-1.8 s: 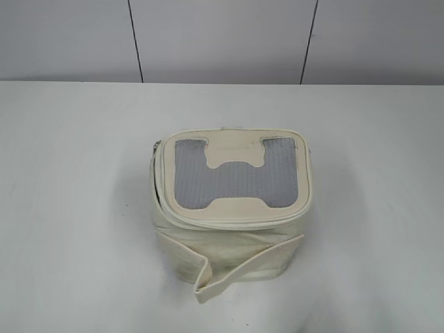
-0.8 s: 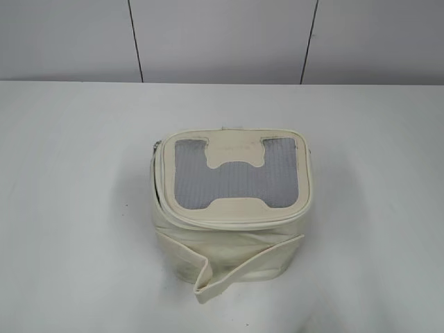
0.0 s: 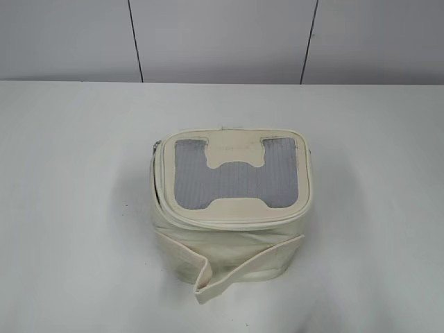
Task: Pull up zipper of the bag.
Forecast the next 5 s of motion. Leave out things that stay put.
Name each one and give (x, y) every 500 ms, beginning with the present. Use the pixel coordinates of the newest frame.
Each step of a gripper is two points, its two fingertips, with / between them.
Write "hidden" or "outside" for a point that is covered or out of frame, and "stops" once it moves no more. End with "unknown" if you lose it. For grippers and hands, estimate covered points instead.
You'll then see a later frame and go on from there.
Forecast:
metal ring zipper pull: (155, 148) (155, 148) (155, 148) (155, 148) (155, 148) (155, 148) (155, 148) (154, 149) (150, 151) (146, 149) (146, 155)
robot's left gripper: outside outside outside (8, 151)/(21, 151) (64, 117)/(74, 117) (126, 132)/(140, 137) (132, 127)/(145, 133) (132, 128)/(144, 134) (132, 128)/(144, 134) (120, 135)/(132, 144) (114, 143)/(127, 158)
robot's right gripper: outside outside outside (433, 126)/outside (302, 66)/(321, 51) (221, 76)/(235, 60) (185, 119)/(198, 103) (191, 137)/(204, 122) (191, 147)/(200, 135) (192, 141)/(193, 140) (194, 139)/(195, 137)

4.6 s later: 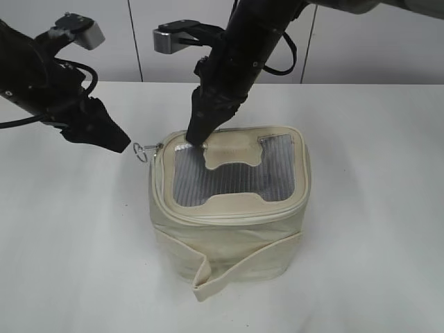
cream bag with mesh lid: (228, 204) (230, 203) (230, 203) (230, 203) (230, 203) (231, 203) (231, 203) (231, 203) (231, 203) (231, 203) (241, 202)
metal ring zipper pull: (145, 151) (147, 157) (148, 160) (150, 159) (151, 158) (150, 156) (147, 157) (145, 170) (146, 199) (175, 236) (244, 245)
robot's left gripper: (113, 133)/(125, 145) (119, 151)/(131, 167) (120, 160)/(131, 177) (130, 150)/(142, 167) (149, 153)/(158, 169) (142, 172)/(142, 173) (138, 174)/(138, 174) (135, 190)/(135, 190) (133, 222)/(133, 222) (158, 262)/(158, 262) (247, 282)/(247, 282)

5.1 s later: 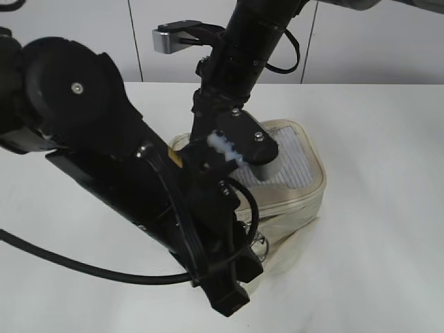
cream bag with mesh lid: (243, 202) (249, 200) (252, 200) (246, 195) (238, 189) (232, 184) (228, 184) stops
metal ring zipper pull: (257, 244) (281, 224) (290, 229) (285, 219) (277, 206) (274, 191) (261, 207) (248, 218) (242, 221) stops
metal ring zipper pull: hidden hidden hidden hidden hidden (309, 148) (302, 144) (300, 142) (300, 144) stops
robot's left gripper: (257, 280)/(257, 280) (288, 258)/(289, 259) (301, 263)/(301, 264) (210, 226)/(210, 226) (209, 207)/(209, 207) (275, 217)/(275, 217) (246, 227)/(252, 231) (168, 122)/(196, 136) (134, 94)/(159, 107) (179, 57)/(199, 69) (240, 81)/(254, 93)
robot's right gripper: (198, 140)/(199, 138) (197, 140)/(199, 139) (200, 139)/(201, 138) (186, 122)/(187, 121) (187, 119)/(188, 118) (188, 119)/(189, 118) (184, 119)/(191, 115) (190, 107)/(215, 97) (248, 75)/(275, 71) (294, 70)/(321, 68) (327, 116)/(358, 113)

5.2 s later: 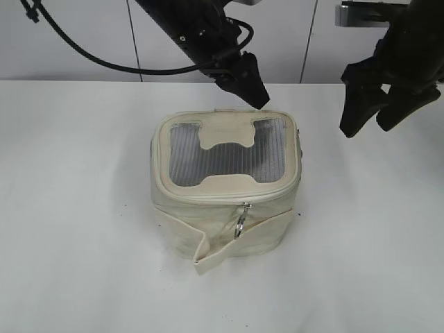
cream bag with mesh lid: (226, 184) (227, 185) (228, 185) (224, 185) (219, 188) stops
metal ring zipper pull: (241, 221) (242, 223) (245, 220) (241, 220) (234, 231) (231, 234) (228, 238) (229, 237) stops
metal ring zipper pull: (300, 146) (301, 148) hidden hidden hidden hidden hidden hidden (298, 156) (307, 170) (305, 209)
robot's left gripper: (253, 94)/(267, 104) (266, 120)/(279, 128) (271, 128)/(273, 130) (265, 123)/(267, 125) (259, 128)/(262, 130) (264, 133)/(266, 135) (264, 133)/(266, 135) stops
robot's right gripper: (348, 133)/(382, 129) (349, 139)/(383, 135) (333, 147)/(362, 145) (310, 176)/(333, 171) (315, 186)/(337, 179) (301, 167)/(321, 160) (289, 172)/(308, 164) (279, 167)/(289, 163) (300, 171)/(300, 171) (315, 186)/(316, 186) (315, 222)/(315, 222)

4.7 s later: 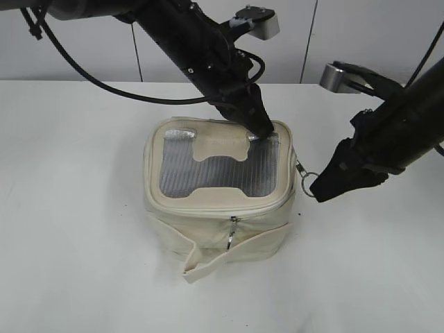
metal ring zipper pull: (231, 234) (232, 234) (228, 239) (220, 239) (213, 239) stops
metal ring zipper pull: (308, 180) (303, 225) (247, 243) (239, 242) (230, 241) (224, 241) stops
robot's left gripper: (265, 129)/(267, 131) (266, 130)/(268, 132) (267, 133)/(269, 135) (264, 142)/(266, 144) (265, 137)/(267, 139) (266, 117)/(275, 125) (239, 101)/(250, 113) (164, 50)/(181, 62) outside outside outside
robot's right gripper: (317, 198)/(317, 198) (315, 248)/(315, 248) (244, 278)/(244, 277) (182, 261)/(183, 261) (175, 271)/(194, 251) (235, 212)/(275, 184) (295, 173)/(335, 159) (352, 150)/(395, 144) (418, 145)/outside outside outside

